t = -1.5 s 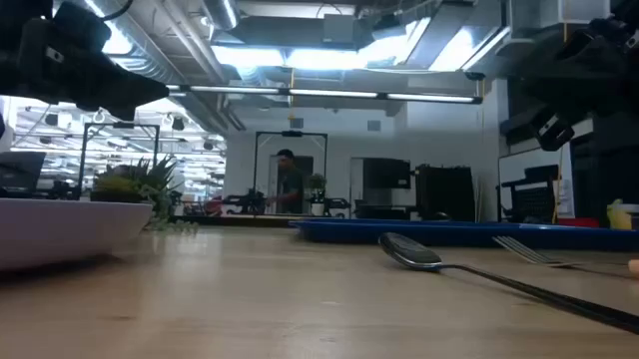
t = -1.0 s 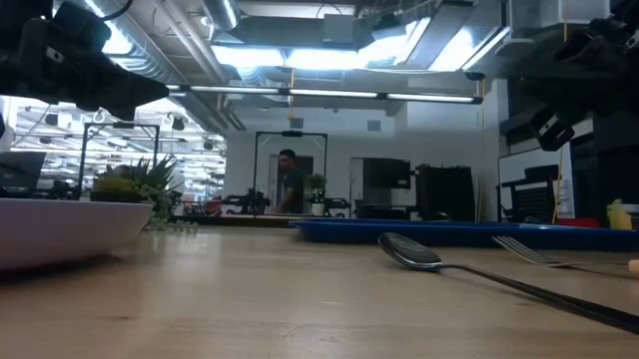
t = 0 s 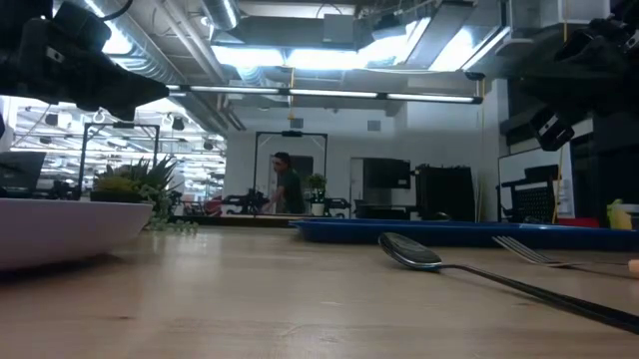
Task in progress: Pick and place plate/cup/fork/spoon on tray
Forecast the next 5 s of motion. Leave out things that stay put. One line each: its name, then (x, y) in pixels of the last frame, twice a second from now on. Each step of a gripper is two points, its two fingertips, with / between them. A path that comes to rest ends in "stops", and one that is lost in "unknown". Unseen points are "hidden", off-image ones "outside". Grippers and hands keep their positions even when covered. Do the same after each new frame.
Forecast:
robot's left gripper: (167, 91)/(164, 89) (170, 73)/(168, 71) (159, 76)/(156, 73) (155, 83)/(152, 80) (155, 88)/(151, 86) (155, 89)/(151, 86) (155, 89)/(151, 87) outside (209, 33)/(207, 30) (146, 5)/(145, 4) (122, 38)/(118, 34)
robot's right gripper: (525, 85)/(518, 95) (525, 85)/(518, 95) (525, 85)/(518, 95) (525, 85)/(518, 95) (521, 84)/(514, 93) (520, 90)/(513, 99) (520, 91)/(513, 99) (523, 51)/(515, 60) (523, 52)/(515, 60) (521, 67)/(513, 76) (520, 69)/(513, 77)

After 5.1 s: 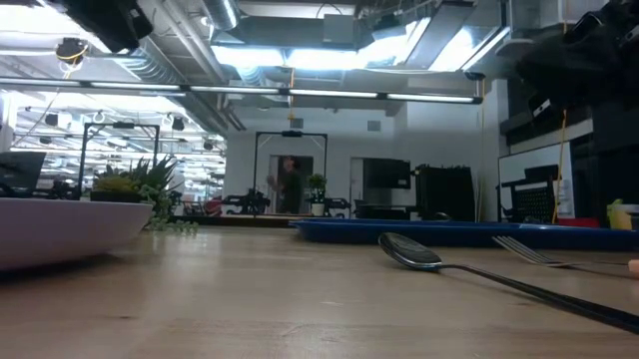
pale lavender plate: (45, 232) (45, 232) (45, 232) (45, 232) (45, 232) (45, 232) (45, 232) (45, 232) (47, 230) (49, 227) (64, 231)
robot's left gripper: (136, 46)/(134, 43) (176, 85)/(171, 80) (183, 104)/(172, 94) (212, 92)/(203, 83) (203, 159)/(190, 161) (183, 175)/(167, 177) (170, 194)/(153, 198) (183, 171)/(166, 172) (136, 197)/(114, 198) (125, 219)/(103, 222) (153, 230)/(139, 233)
robot's right gripper: (520, 70)/(513, 78) (520, 78)/(513, 86) (520, 78)/(513, 86) (520, 78)/(513, 86) (520, 83)/(513, 90) (520, 90)/(513, 97) stops

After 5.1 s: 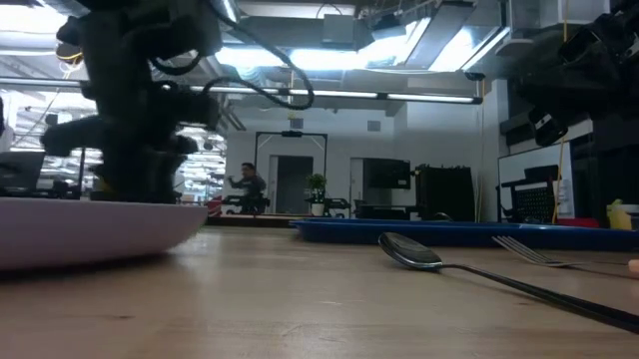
pale lavender plate: (68, 232) (124, 237) (220, 219) (326, 196) (414, 178) (425, 183) (436, 188) (445, 195) (447, 206) (440, 216) (442, 218)
robot's left gripper: (167, 224)/(157, 227) (209, 211)/(208, 211) (262, 131)/(262, 131) (314, 119)/(314, 119) (371, 153)/(371, 153) (386, 170)/(386, 170) (394, 165)/(395, 165) (388, 167)/(389, 168) (396, 191)/(398, 191) (404, 184)/(409, 185) (359, 177)/(362, 178)
robot's right gripper: (520, 92)/(513, 100) (520, 92)/(513, 100) (520, 92)/(513, 99) (520, 76)/(513, 85) (521, 74)/(514, 82) (521, 73)/(514, 82) (521, 74)/(514, 82) (521, 77)/(514, 85) stops

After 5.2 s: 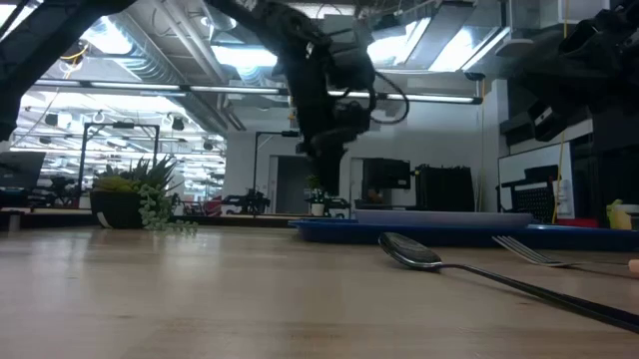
robot's left gripper: (334, 196)/(336, 196) (350, 215)/(352, 216) (356, 212)/(359, 213) (341, 193)/(342, 191) (289, 170)/(288, 169) (236, 143)/(234, 141) (225, 144)/(223, 142) (229, 142)/(227, 139) (229, 142)/(227, 139) (227, 144)/(226, 141) (205, 146)/(201, 141)
robot's right gripper: (521, 80)/(514, 88) (521, 80)/(514, 88) (520, 80)/(514, 88) (539, 82)/(530, 91) (507, 75)/(500, 81) (497, 185)/(493, 186) (517, 236)/(511, 236) (493, 233)/(489, 232) (482, 224)/(478, 224) outside/(632, 157) outside

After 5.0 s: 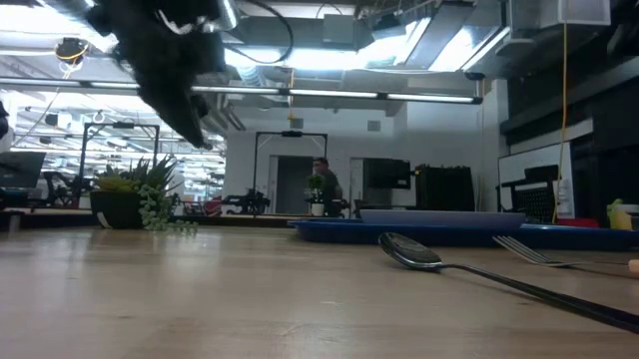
robot's left gripper: (205, 146)/(201, 141) (198, 123)/(194, 118) (181, 91)/(177, 85) (169, 106)/(164, 102) stops

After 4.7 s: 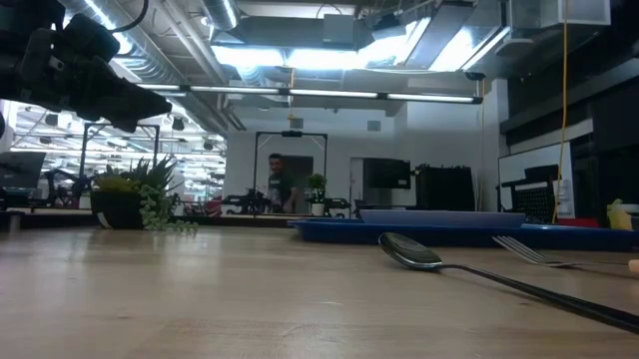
beige cup: hidden hidden hidden hidden hidden hidden hidden hidden hidden (513, 81) (511, 98)
robot's right gripper: outside outside outside outside outside outside outside outside (576, 85)/(576, 85) (526, 71)/(526, 71) (517, 91)/(517, 91)

